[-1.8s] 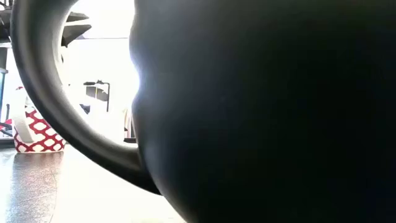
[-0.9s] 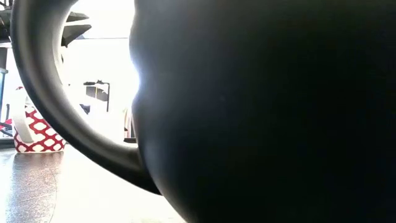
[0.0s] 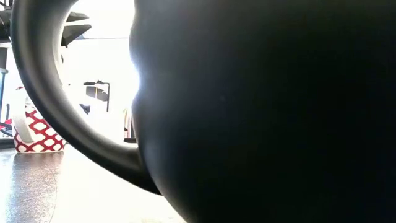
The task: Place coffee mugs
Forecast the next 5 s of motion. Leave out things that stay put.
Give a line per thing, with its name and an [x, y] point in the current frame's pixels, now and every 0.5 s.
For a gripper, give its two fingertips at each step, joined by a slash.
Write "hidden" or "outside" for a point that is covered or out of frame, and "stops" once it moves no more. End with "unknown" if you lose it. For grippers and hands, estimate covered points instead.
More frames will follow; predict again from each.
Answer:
black robot gripper: [89, 17]/[92, 27] [89, 17]/[92, 27] [89, 17]/[92, 27] [89, 17]/[92, 27] [89, 17]/[92, 27] [89, 17]/[92, 27] [89, 18]/[92, 27] [93, 17]/[96, 26] [105, 24]/[106, 32] [120, 43]/[117, 51] [140, 59]/[138, 69]

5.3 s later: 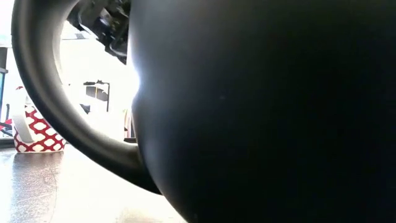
black robot gripper: [158, 72]/[156, 82] [189, 72]/[191, 81] [207, 67]/[212, 74] [213, 65]/[220, 71] [222, 61]/[230, 66] [231, 58]/[240, 62] [237, 61]/[246, 65] [239, 67]/[249, 71] [240, 77]/[250, 81] [241, 88]/[251, 91] [241, 101]/[251, 105]

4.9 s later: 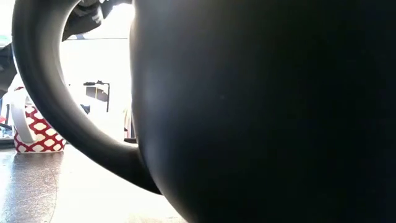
black robot gripper: [241, 99]/[251, 103] [241, 108]/[251, 111] [241, 111]/[251, 115] [241, 113]/[251, 117] [243, 114]/[249, 117] [243, 111]/[248, 114] [242, 102]/[246, 104] [237, 88]/[242, 90] [224, 71]/[228, 74] [209, 62]/[213, 64] [199, 65]/[202, 67]

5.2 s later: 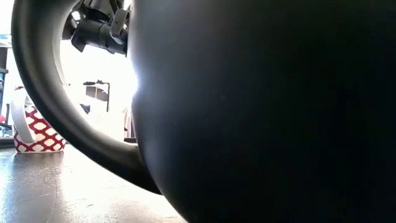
black robot gripper: [195, 66]/[198, 68] [191, 71]/[194, 73] [187, 74]/[190, 76] [185, 77]/[188, 79] [183, 80]/[186, 83] [180, 83]/[183, 86] [178, 85]/[181, 87] stops

